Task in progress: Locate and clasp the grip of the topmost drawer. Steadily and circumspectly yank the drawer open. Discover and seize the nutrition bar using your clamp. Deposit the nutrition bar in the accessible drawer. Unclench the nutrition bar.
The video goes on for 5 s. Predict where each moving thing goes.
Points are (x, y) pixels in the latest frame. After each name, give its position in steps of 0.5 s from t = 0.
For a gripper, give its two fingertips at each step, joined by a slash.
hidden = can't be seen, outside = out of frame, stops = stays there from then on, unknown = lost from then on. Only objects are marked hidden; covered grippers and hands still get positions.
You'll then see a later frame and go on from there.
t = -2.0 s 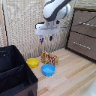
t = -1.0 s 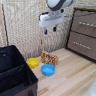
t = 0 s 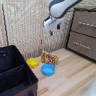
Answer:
gripper: (58, 29)/(52, 34) (59, 28)/(53, 34) (61, 21)/(54, 28) (66, 20)/(59, 27) (70, 19)/(65, 27) (73, 20)/(69, 29) (75, 21)/(71, 30) (83, 20)/(79, 29) (90, 19)/(86, 28) (92, 20)/(88, 29) (91, 23)/(89, 29)

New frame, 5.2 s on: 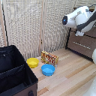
brown fabric drawer with metal handle: (86, 24) (84, 25) (83, 27) (80, 28) stops
gripper: (91, 24)/(90, 26) (88, 25)/(88, 26) (82, 28)/(81, 29) (76, 31)/(75, 32) (76, 31)/(74, 37) (73, 28)/(70, 37) (67, 29)/(64, 38) (64, 33)/(61, 41) (61, 38)/(56, 45) (56, 42)/(52, 49) (52, 45)/(48, 51)

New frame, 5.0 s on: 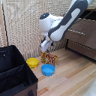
yellow granola bar box: (50, 59) (50, 59) (50, 59) (50, 59) (50, 59) (49, 59) (50, 59) (54, 52) (55, 40) (57, 26) (62, 11)
gripper: (52, 45)/(48, 51) (49, 48)/(46, 52) (49, 49)/(45, 53) (49, 49)/(44, 53) (50, 55)/(45, 58) (49, 56)/(46, 58) (48, 56)/(47, 57) (51, 49)/(50, 51) (53, 38)/(51, 40) (54, 25)/(52, 27) (59, 11)/(56, 13)

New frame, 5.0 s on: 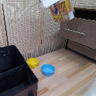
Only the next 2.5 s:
yellow granola bar box: (62, 11) (71, 7) (80, 3) (86, 0) (86, 2) (84, 4)
gripper: (59, 11)/(56, 13) outside outside outside outside (79, 3)/(77, 5)

